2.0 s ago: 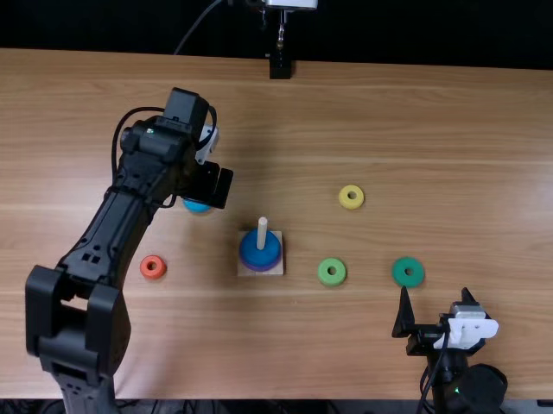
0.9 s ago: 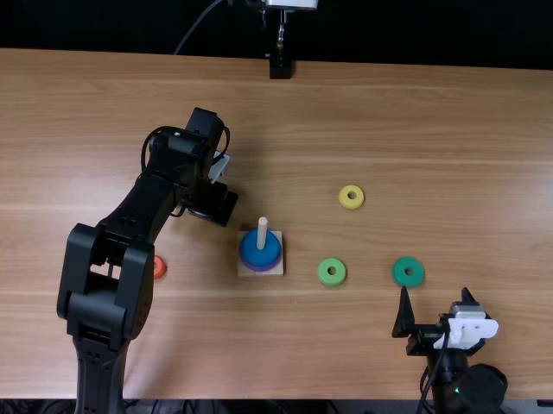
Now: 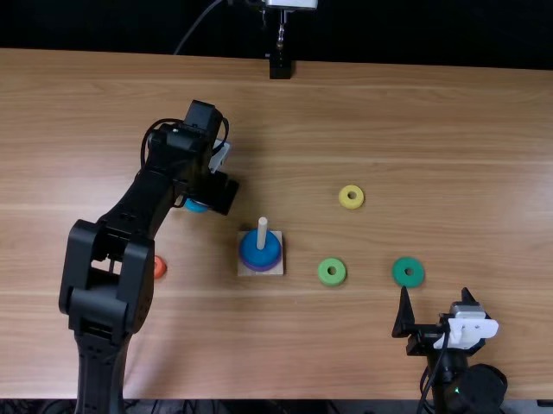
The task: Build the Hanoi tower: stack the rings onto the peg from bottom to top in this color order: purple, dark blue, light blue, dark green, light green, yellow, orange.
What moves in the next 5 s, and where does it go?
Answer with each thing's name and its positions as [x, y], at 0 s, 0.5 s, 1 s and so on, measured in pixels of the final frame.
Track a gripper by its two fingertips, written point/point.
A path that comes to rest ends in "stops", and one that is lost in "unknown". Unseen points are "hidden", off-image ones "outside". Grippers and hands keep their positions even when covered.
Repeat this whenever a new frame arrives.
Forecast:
light blue ring: [198, 197] [200, 197] [193, 196] [185, 194] [186, 196] [215, 211] [242, 223] hidden hidden hidden [261, 244]
robot's left gripper: [179, 188]/[224, 204] [186, 191]/[217, 201] [188, 188]/[219, 198] [170, 190]/[204, 201] [170, 190]/[206, 204] [207, 202]/[242, 222] [230, 211]/[265, 232] [242, 207]/[277, 228] [245, 209]/[280, 230] [247, 211]/[281, 231] [249, 200]/[292, 226]

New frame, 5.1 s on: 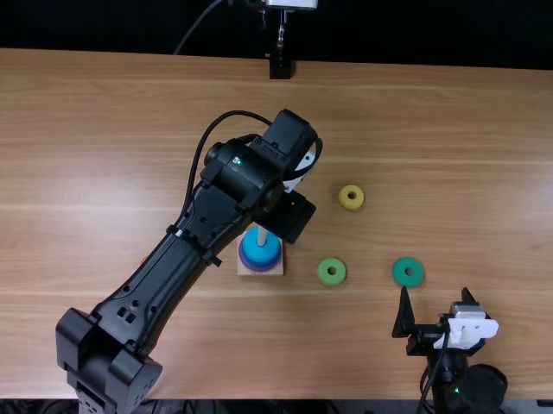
robot's left gripper: [252, 195]/[296, 222] [241, 158]/[291, 182] [152, 113]/[213, 126] [94, 150]/[160, 157] [57, 238]/[125, 238] [73, 281]/[135, 282] [83, 287]/[141, 289] [83, 286]/[142, 288] [85, 293]/[143, 294] stops

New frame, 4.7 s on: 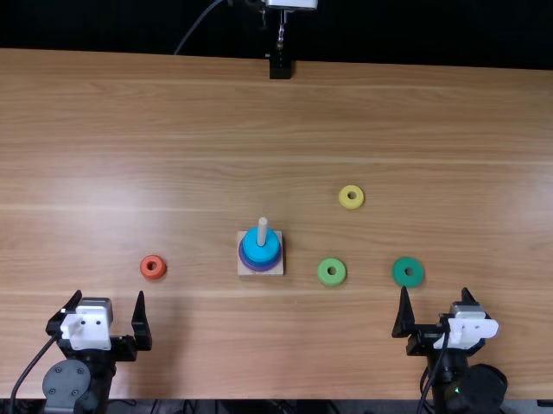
dark green ring: [408, 272] [408, 272] [408, 272] [408, 272] [408, 272] [408, 272] [408, 272] [408, 272] [408, 271] [411, 264] [406, 248]
robot's right gripper: [404, 288]/[461, 288] [420, 276]/[483, 276] [420, 232]/[482, 232] [404, 234]/[458, 242] [391, 252]/[442, 262] [388, 259]/[437, 269] [385, 262]/[434, 272] [383, 267]/[430, 277] [386, 262]/[426, 270] [391, 263]/[421, 269] [390, 231]/[423, 235]

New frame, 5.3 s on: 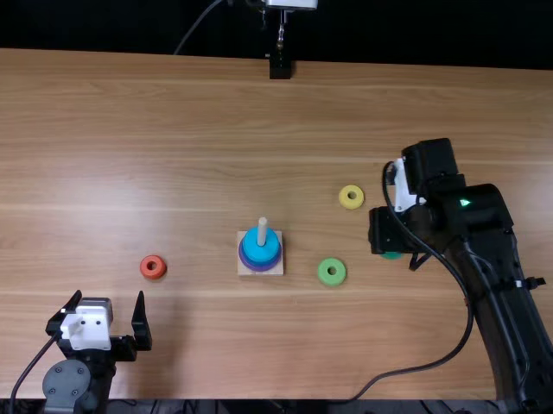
dark green ring: [391, 241] hidden hidden hidden hidden hidden [261, 240] stops
robot's right gripper: [369, 234]/[404, 231] [307, 219]/[342, 205] [266, 217]/[299, 200] [244, 222]/[276, 203] [242, 223]/[273, 205] [235, 224]/[276, 200] [227, 202]/[276, 175] [261, 172]/[316, 163] [296, 225]/[348, 219] [298, 223]/[349, 220] [307, 258]/[356, 255]

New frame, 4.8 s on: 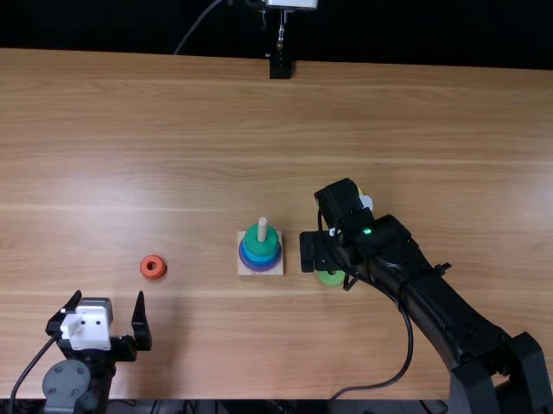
robot's right gripper: [306, 251]/[356, 247] [307, 263]/[357, 259] [307, 266]/[356, 263] [307, 271]/[356, 267] [311, 273]/[348, 270] [314, 263]/[342, 260] [323, 241]/[354, 234] [287, 213]/[319, 200] [254, 222]/[285, 206] [245, 227]/[274, 211] [242, 230]/[275, 211]

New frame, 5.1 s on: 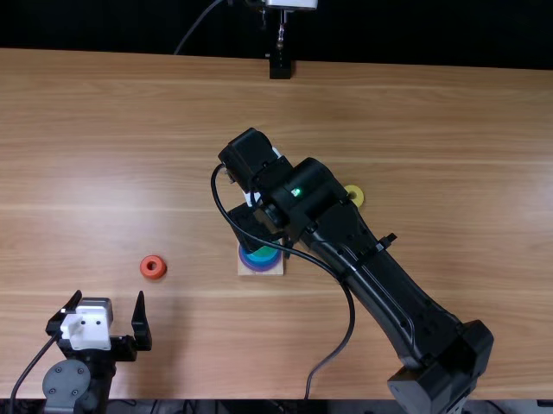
robot's right gripper: [241, 230]/[276, 210] [224, 212]/[271, 187] [271, 166]/[325, 155] [310, 168]/[363, 165] [320, 181]/[370, 180] [332, 186]/[381, 188] [331, 192]/[379, 193] [332, 198]/[377, 199] [342, 202]/[365, 202] [346, 201]/[362, 201] [334, 191]/[370, 192]

